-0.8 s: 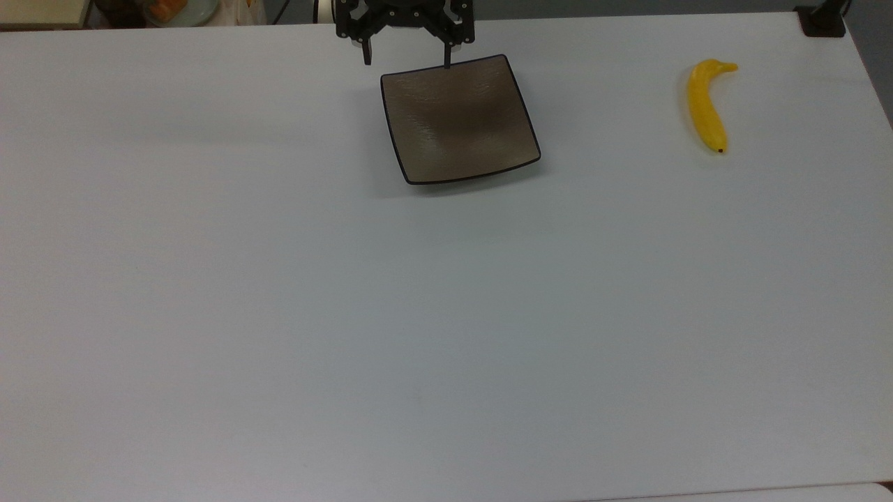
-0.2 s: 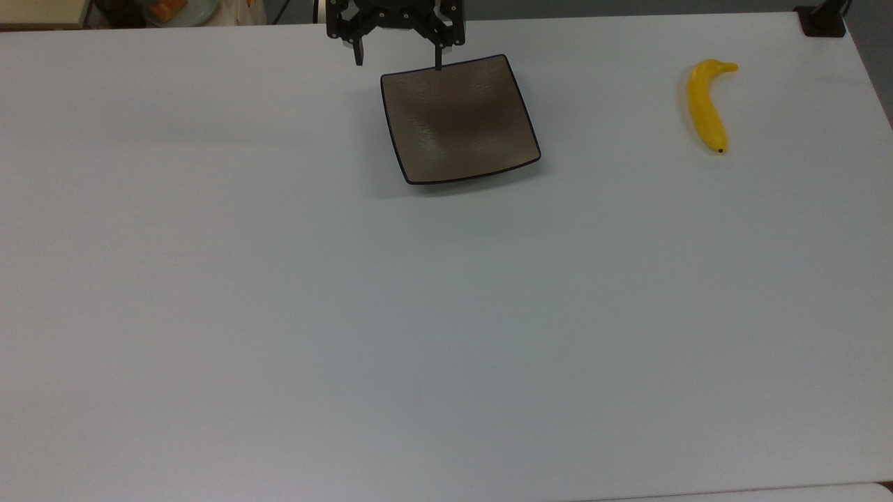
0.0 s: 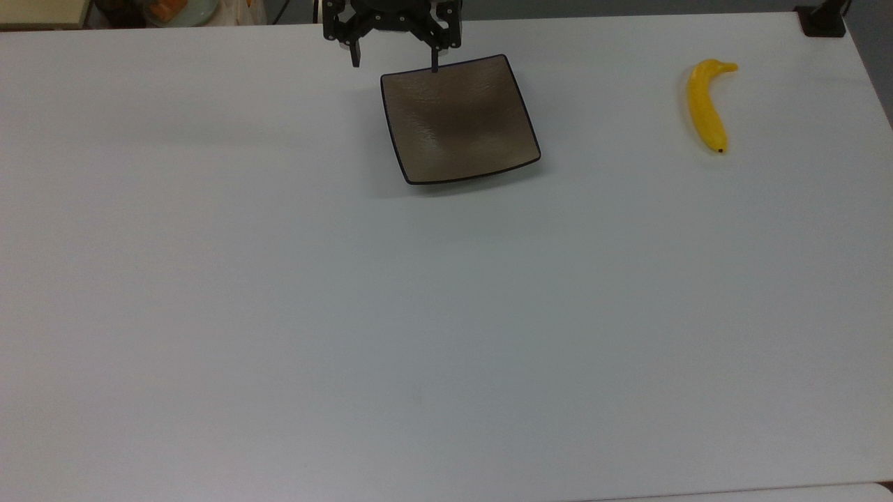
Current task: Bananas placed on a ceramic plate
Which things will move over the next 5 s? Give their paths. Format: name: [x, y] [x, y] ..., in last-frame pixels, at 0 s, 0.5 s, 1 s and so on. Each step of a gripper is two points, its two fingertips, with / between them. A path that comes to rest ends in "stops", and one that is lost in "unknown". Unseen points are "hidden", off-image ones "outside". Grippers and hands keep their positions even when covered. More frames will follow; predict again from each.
gripper: [362, 63]/[433, 67] [367, 65]/[437, 68] [371, 65]/[442, 68] [361, 67]/[432, 69] [386, 70]/[455, 69] [480, 88]/[544, 82] [592, 73]/[655, 68] [660, 72]/[720, 66] [680, 88]/[736, 84] [687, 105]/[720, 104] [697, 105]/[715, 104]

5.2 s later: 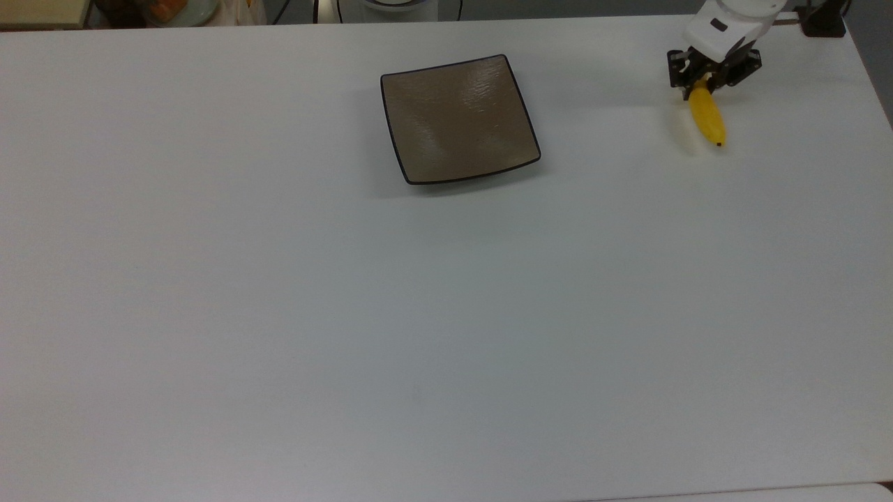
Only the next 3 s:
yellow banana: [705, 93] [642, 68] [556, 66] [483, 96] [473, 113] [451, 109] [466, 109]
gripper: [687, 97]/[704, 96] [623, 68]/[639, 67] [533, 69]/[551, 68] [459, 85]/[490, 83] [420, 66]/[482, 67] [382, 76]/[451, 83] [347, 91]/[417, 95]

